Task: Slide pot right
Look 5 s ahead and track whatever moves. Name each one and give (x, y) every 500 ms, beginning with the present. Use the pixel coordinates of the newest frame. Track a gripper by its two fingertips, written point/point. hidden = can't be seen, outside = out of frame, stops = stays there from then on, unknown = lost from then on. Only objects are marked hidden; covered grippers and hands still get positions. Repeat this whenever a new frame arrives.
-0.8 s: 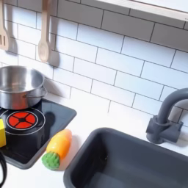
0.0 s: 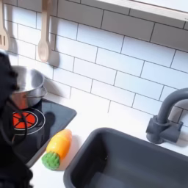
gripper: outside outside/(22, 169) outside/(27, 129) outside/(28, 102) outside/(25, 94) outside/(25, 89) (1, 80)/(25, 86) outside/(22, 86) outside/(22, 81) (2, 72)/(24, 77) (3, 75)/(24, 80)

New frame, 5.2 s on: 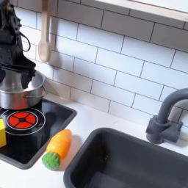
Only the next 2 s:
silver metal pot: (19, 88) (19, 88) (21, 91) (28, 96) (35, 101)
gripper: (3, 77)/(24, 81) (4, 84)/(24, 88) (12, 86)/(33, 90) (22, 93)/(42, 98) (32, 99)/(52, 104)

